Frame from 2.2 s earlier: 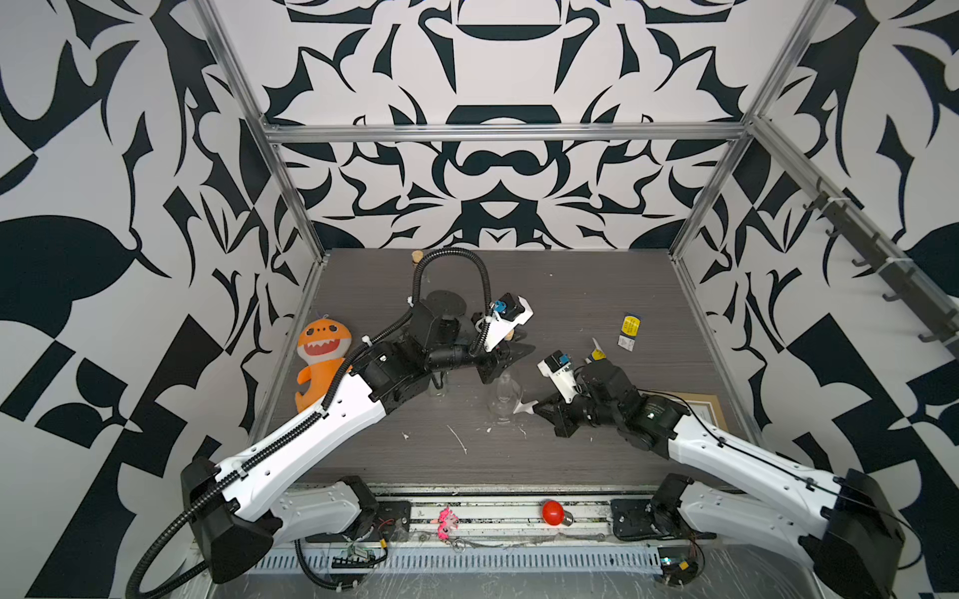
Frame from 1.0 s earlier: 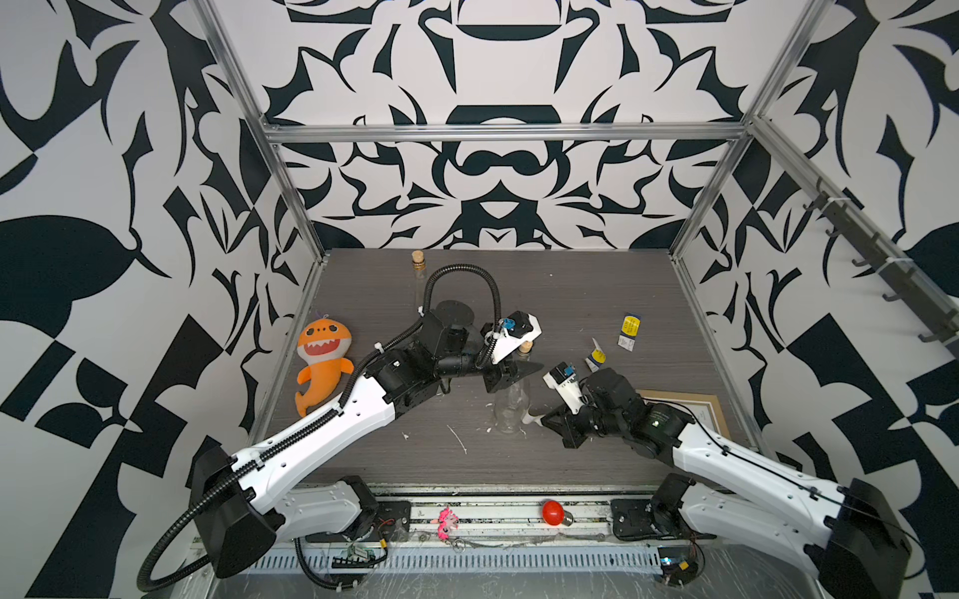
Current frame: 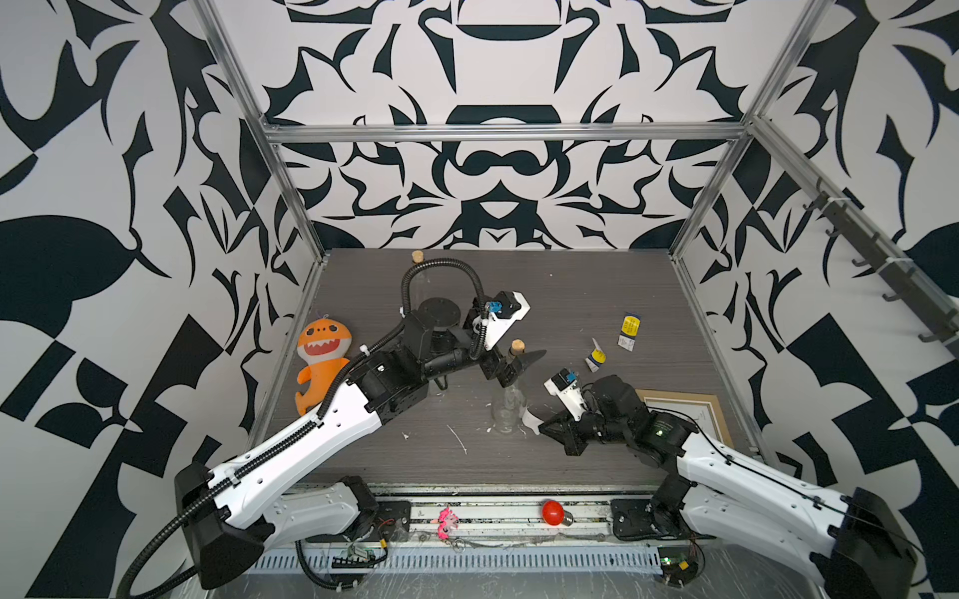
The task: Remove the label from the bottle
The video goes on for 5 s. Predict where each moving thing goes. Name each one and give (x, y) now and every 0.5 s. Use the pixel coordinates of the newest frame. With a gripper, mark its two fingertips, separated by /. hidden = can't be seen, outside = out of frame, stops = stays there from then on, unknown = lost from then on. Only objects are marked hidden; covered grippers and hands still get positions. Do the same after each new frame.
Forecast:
yellow and white label: (527, 419) (526, 423) (524, 427) (518, 437) (510, 443) (508, 443) (506, 443) (509, 447) (513, 449) (516, 446) (519, 441)
robot's left gripper: (518, 309)/(545, 352) (497, 316)/(528, 355) (500, 350)/(529, 389) (491, 351)/(523, 386) (501, 350)/(532, 386) (516, 354)/(536, 377) (525, 357)/(534, 368) (531, 375)/(537, 389) (528, 382)/(533, 397) (523, 379)/(528, 394) (521, 373)/(526, 387)
robot's right gripper: (537, 427)/(537, 427) (534, 430)/(534, 430) (524, 441)/(524, 441) (510, 456)/(510, 456) (501, 461)/(501, 461) (500, 460)/(500, 460) (498, 461)/(498, 461) (510, 462)/(510, 462) (517, 463)/(517, 463) (523, 458)/(523, 458) (531, 450)/(531, 450)

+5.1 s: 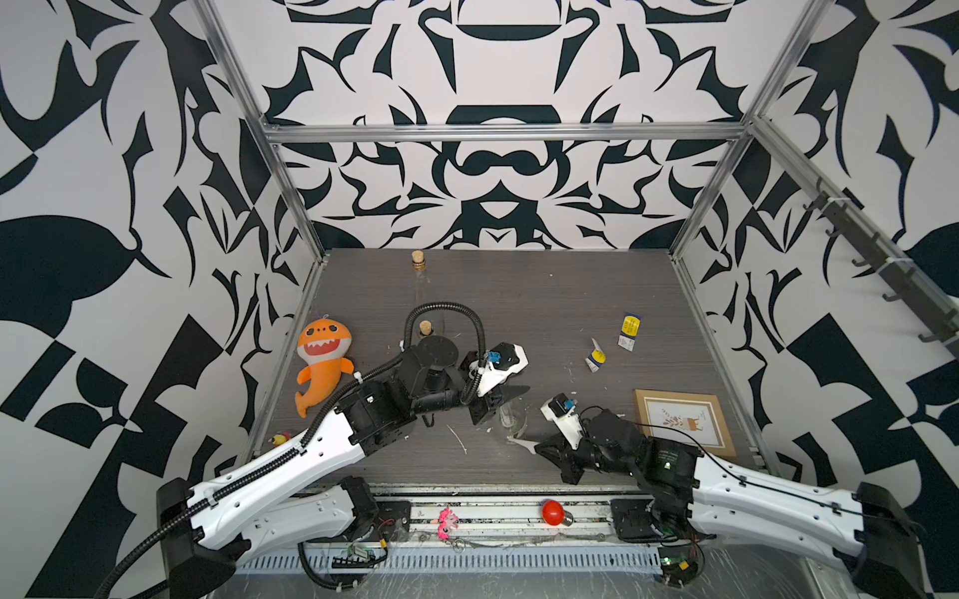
clear glass bottle with cork: (509, 403) (503, 403) (497, 404) (490, 407) (484, 412) (475, 416) (471, 420) (472, 422) stops
robot's left gripper: (521, 372)/(526, 386) (517, 368)/(522, 383) (512, 371)/(517, 385) (506, 376)/(511, 391) (500, 380)/(505, 395) (491, 387)/(495, 403) (486, 391)/(490, 408) (486, 394)/(490, 411) (491, 401)/(493, 418) stops
robot's right gripper: (533, 448)/(533, 448) (533, 438)/(533, 438) (534, 436)/(534, 436) (531, 435)/(531, 435) (529, 433)/(529, 433) (526, 432)/(526, 432) (525, 430)/(525, 430) (526, 431)/(526, 431) (527, 427)/(527, 427) stops

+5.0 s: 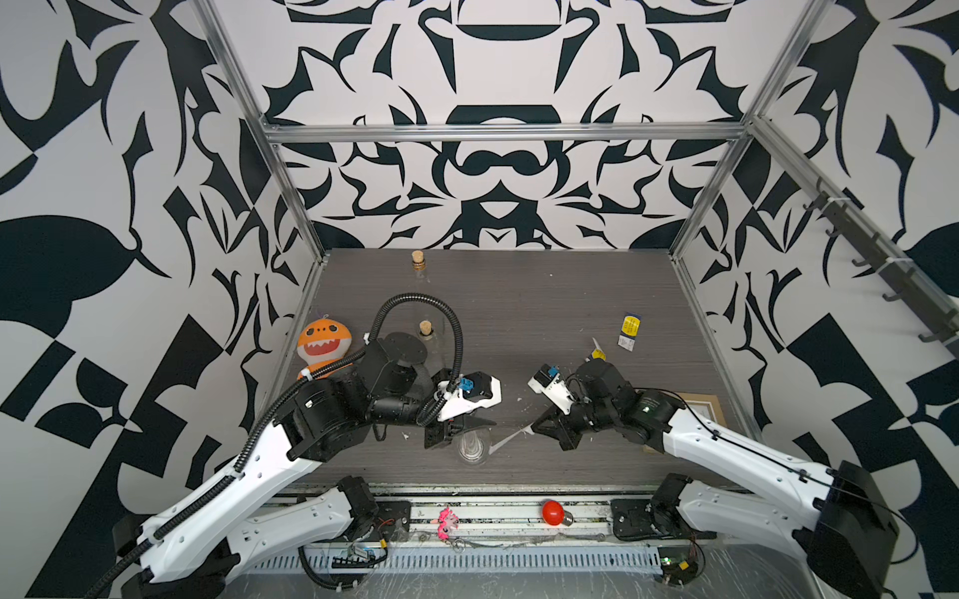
yellow and white label: (508, 439) (511, 438) (513, 436) (515, 428) (517, 425) (518, 431) (513, 444) (502, 454) (485, 462) (472, 464) (471, 469)
robot's left gripper: (493, 408)/(494, 425) (496, 412)/(496, 429) (493, 414)/(493, 432) (494, 407)/(495, 425) (499, 390)/(502, 405) (491, 364)/(506, 413) (470, 363)/(493, 408) (474, 370)/(499, 408) (468, 363)/(497, 398) (472, 366)/(496, 394) (483, 374)/(491, 384)
robot's right gripper: (530, 425)/(530, 425) (533, 423)/(533, 423) (535, 421)/(535, 421) (537, 418)/(537, 418) (539, 416)/(539, 416) (540, 417)/(540, 417) (528, 447)/(528, 447) (511, 466)/(511, 466) (489, 478)/(489, 478) (473, 478)/(473, 478) (471, 481)/(471, 481)

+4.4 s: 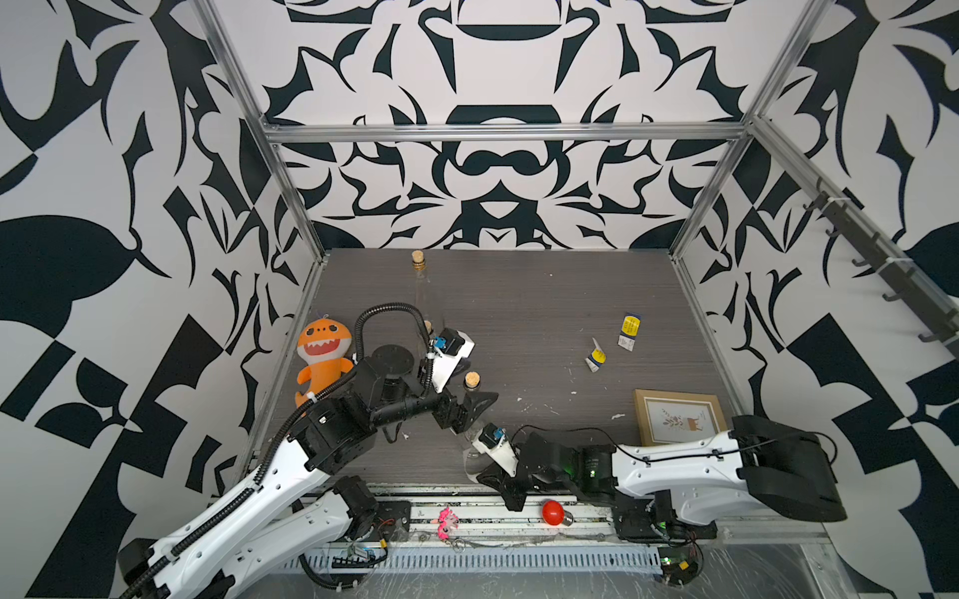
clear glass bottle with cork: (470, 421) (468, 416) (471, 417) (470, 422) (466, 419) (472, 418) (477, 414) (468, 412) (443, 410) (429, 400) (437, 403)
yellow and white label: (472, 463) (471, 468) (480, 469) (493, 466) (498, 463) (507, 454) (515, 445) (527, 435) (548, 423) (571, 383) (585, 373)
robot's left gripper: (471, 365)/(497, 396) (482, 372)/(491, 383) (485, 379)/(492, 390) (484, 380)/(491, 393) (481, 378)/(487, 391) (482, 386)/(486, 400) (484, 377)/(489, 392) (474, 375)/(479, 389) (458, 375)/(465, 388) (443, 366)/(451, 377) (449, 365)/(458, 376)
robot's right gripper: (473, 479)/(473, 479) (472, 477)/(472, 477) (493, 481)/(493, 481) (514, 476)/(514, 476) (519, 473)/(519, 473) (528, 462)/(528, 462) (539, 446)/(539, 446) (543, 442)/(543, 442) (548, 438)/(548, 438) (568, 393)/(568, 393) (582, 389)/(582, 389)

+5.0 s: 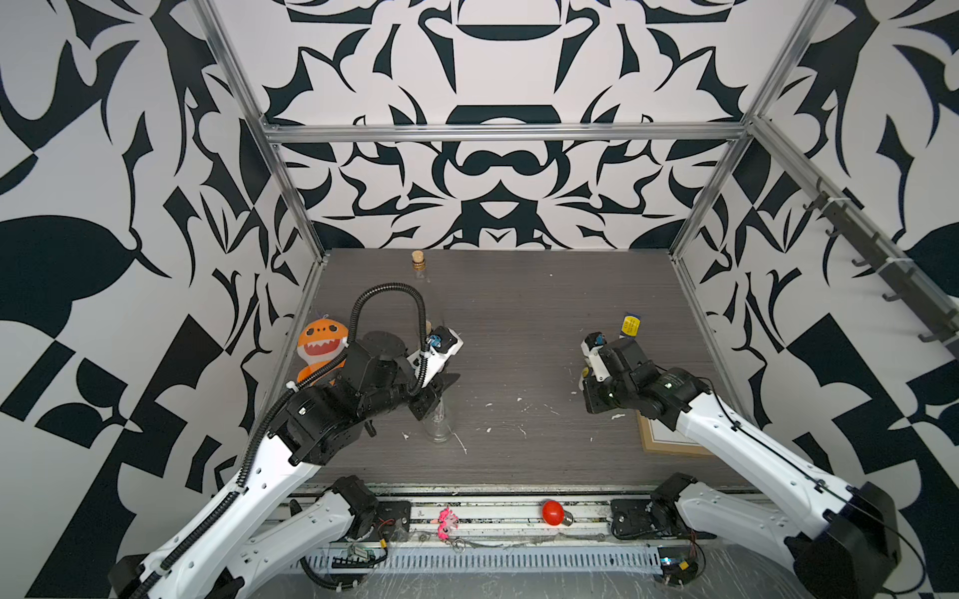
yellow and white label: (586, 373) (577, 343) (568, 322) stops
robot's left gripper: (449, 364)/(458, 376) (443, 361)/(463, 384) (434, 353)/(466, 390) (429, 350)/(462, 388) (423, 350)/(457, 387) (421, 348)/(456, 385) (391, 330)/(435, 358) (387, 307)/(434, 330) (406, 313)/(449, 342) (388, 284)/(438, 307) (303, 296)/(352, 289)
robot's right gripper: (582, 388)/(582, 388) (580, 350)/(580, 350) (578, 327)/(578, 327) (574, 334)/(574, 334) (560, 340)/(568, 336) (551, 339)/(567, 333) (560, 318)/(592, 306) (579, 319)/(615, 305) (573, 323)/(608, 307) (574, 319)/(609, 303) (597, 317)/(636, 306)

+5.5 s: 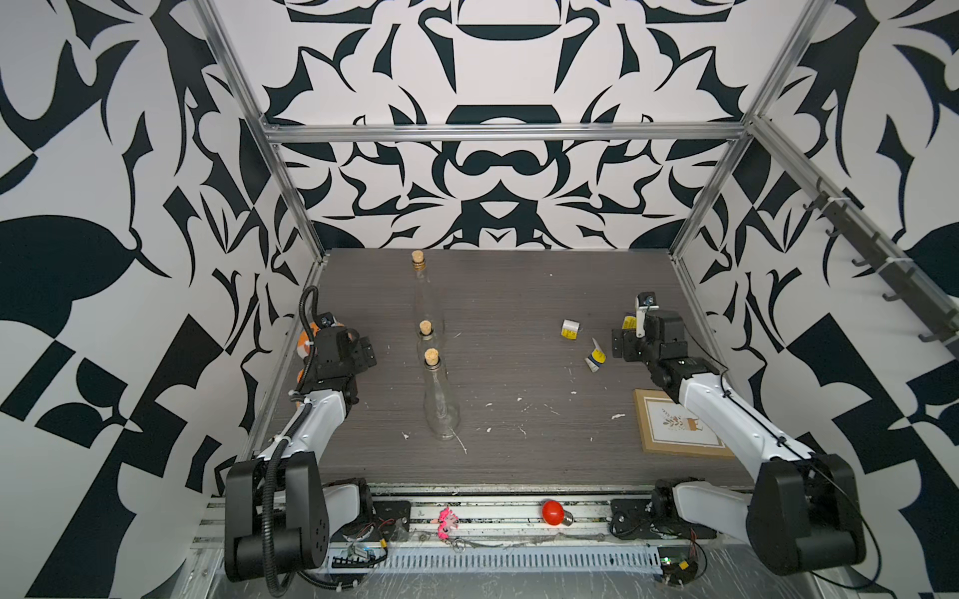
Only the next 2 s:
robot's left gripper: (322, 356)/(361, 343) (350, 350)/(387, 343) (361, 341)/(397, 339) (369, 334)/(403, 335) (371, 335)/(405, 337)
robot's right gripper: (620, 331)/(660, 330) (618, 338)/(657, 338) (620, 343)/(660, 344) (613, 336)/(651, 335) (605, 346)/(641, 346)

